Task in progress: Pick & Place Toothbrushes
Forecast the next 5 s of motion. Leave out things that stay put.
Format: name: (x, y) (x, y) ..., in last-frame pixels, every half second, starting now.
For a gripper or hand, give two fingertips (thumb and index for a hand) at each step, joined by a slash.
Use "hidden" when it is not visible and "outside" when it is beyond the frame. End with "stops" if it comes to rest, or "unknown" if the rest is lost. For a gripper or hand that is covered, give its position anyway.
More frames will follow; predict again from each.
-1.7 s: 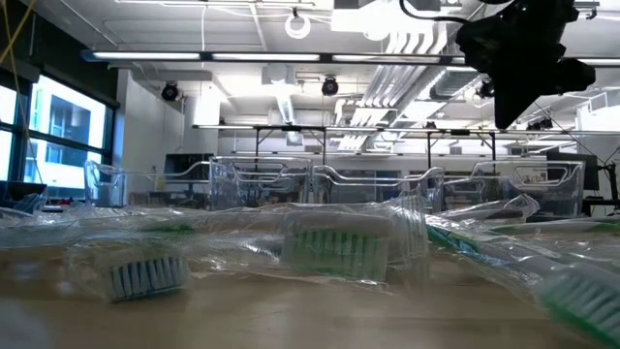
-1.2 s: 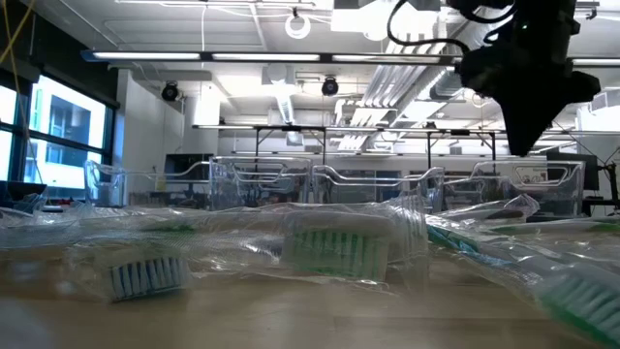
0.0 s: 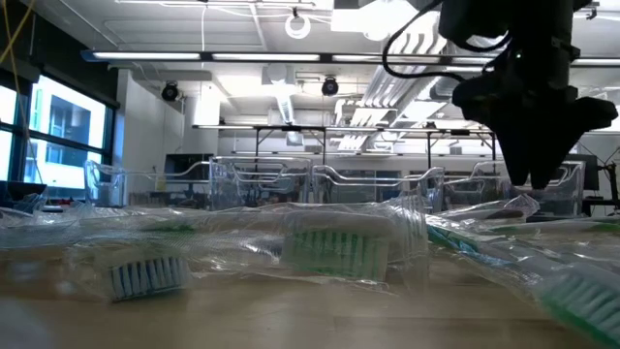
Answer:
plastic-wrapped toothbrush: hidden hidden hidden hidden hidden hidden hidden hidden hidden (513, 177) (484, 139)
robot's right gripper: (520, 185)/(539, 188) (511, 198)/(531, 202) (506, 209)/(527, 214) (506, 224)/(527, 230) (516, 234)/(538, 239) (527, 237)/(549, 240) (544, 240)/(546, 240) (550, 239)/(551, 239) (549, 210)/(549, 210) (515, 182)/(516, 182) (477, 140)/(477, 140)

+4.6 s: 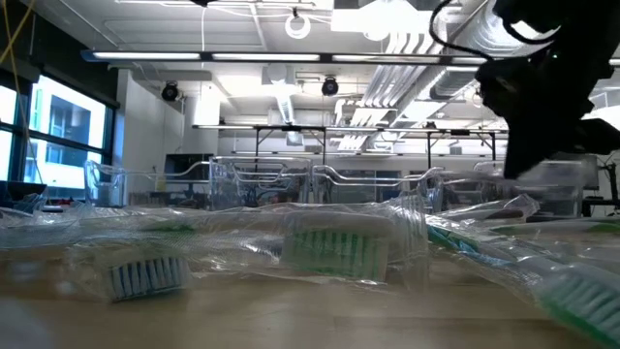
plastic-wrapped toothbrush: (513, 177) (477, 130) (461, 111) (472, 130) (489, 163) (494, 181) (494, 185) (496, 203) hidden hidden hidden
hand on the left: outside outside outside outside outside outside (94, 146)/(99, 148) (148, 144)/(153, 147) outside outside outside
hand on the right: outside outside outside outside outside outside (103, 157)/(108, 161) (179, 154)/(185, 158) (272, 148)/(276, 152) outside outside
robot's right gripper: (504, 172)/(505, 172) (464, 123)/(464, 123) (463, 109)/(463, 109) (476, 128)/(476, 128) (496, 165)/(496, 165) (499, 181)/(500, 181) (497, 183)/(497, 183) (492, 183)/(501, 182) (487, 156)/(491, 156) (436, 89)/(436, 90) (434, 66)/(434, 66)

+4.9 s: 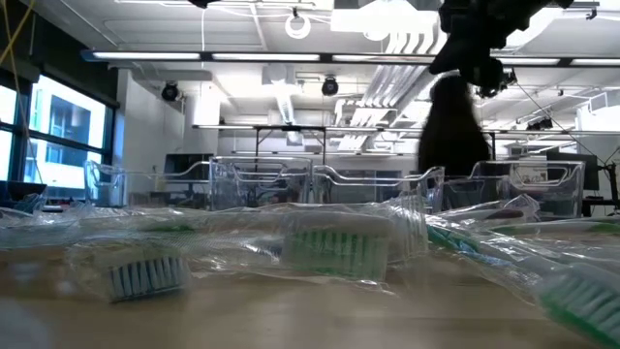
robot's left gripper: outside outside outside (245, 5)/outside (199, 68)/(186, 61) (171, 128)/(155, 126) (161, 171)/(142, 172) (152, 182)/(141, 181) (134, 185)/(123, 184) (128, 209)/(102, 209) (123, 225)/(98, 226)
robot's right gripper: (432, 69)/(432, 70) (448, 45)/(448, 45) (445, 34)/(445, 34) (433, 19)/(433, 19) (427, 30)/(427, 30) (427, 33)/(427, 33) (423, 56)/(423, 56) (429, 49)/(429, 50) stops

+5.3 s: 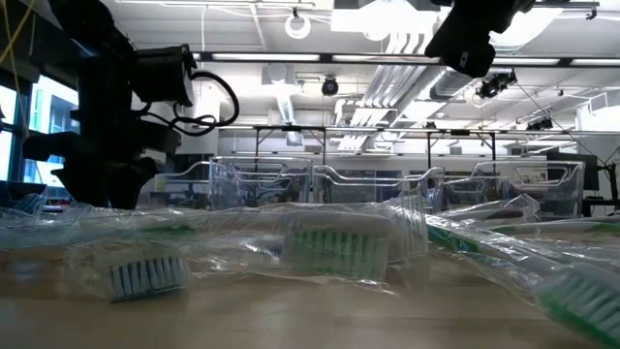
plastic-wrapped toothbrush: (136, 217) (136, 217) (136, 217) (136, 217) (181, 156) (265, 40) (281, 2) (296, 3) (296, 3) (318, 8) (319, 5)
robot's left gripper: (121, 230)/(98, 232) (119, 230)/(107, 232) (114, 231)/(110, 231) (112, 223)/(111, 223) (157, 160)/(157, 160) (258, 41)/(258, 41) outside outside outside outside outside
robot's right gripper: (428, 54)/(428, 54) (428, 54)/(428, 54) (428, 54)/(428, 54) (428, 54)/(428, 54) (428, 54)/(428, 54) (408, 30)/(408, 30) outside outside outside outside outside

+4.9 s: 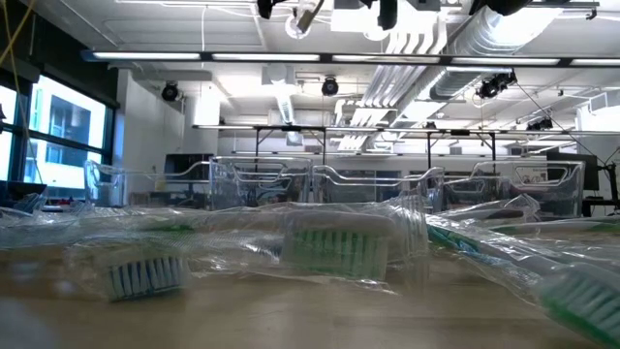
plastic-wrapped toothbrush: (319, 5) (319, 5) (326, 14) (340, 37) (359, 72) (374, 143) (383, 165) (382, 180) (385, 202) hidden hidden
robot's right gripper: outside outside outside (341, 28)/(343, 30) (358, 78)/(359, 79) (369, 142)/(370, 141) (383, 166)/(384, 165) (384, 183)/(384, 183) (382, 188)/(384, 185) (371, 134)/(373, 133) (353, 55)/(354, 56)

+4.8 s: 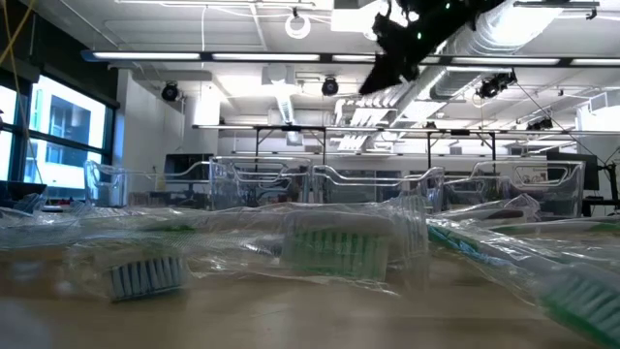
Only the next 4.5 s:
robot's left gripper: outside outside (278, 1)/(279, 0) outside outside outside outside outside outside outside
robot's right gripper: (361, 86)/(364, 87) (345, 25)/(345, 25) outside outside outside (421, 39)/(421, 39) (422, 74)/(422, 74) (424, 85)/(424, 85) (424, 89)/(424, 89) (418, 161)/(417, 161)

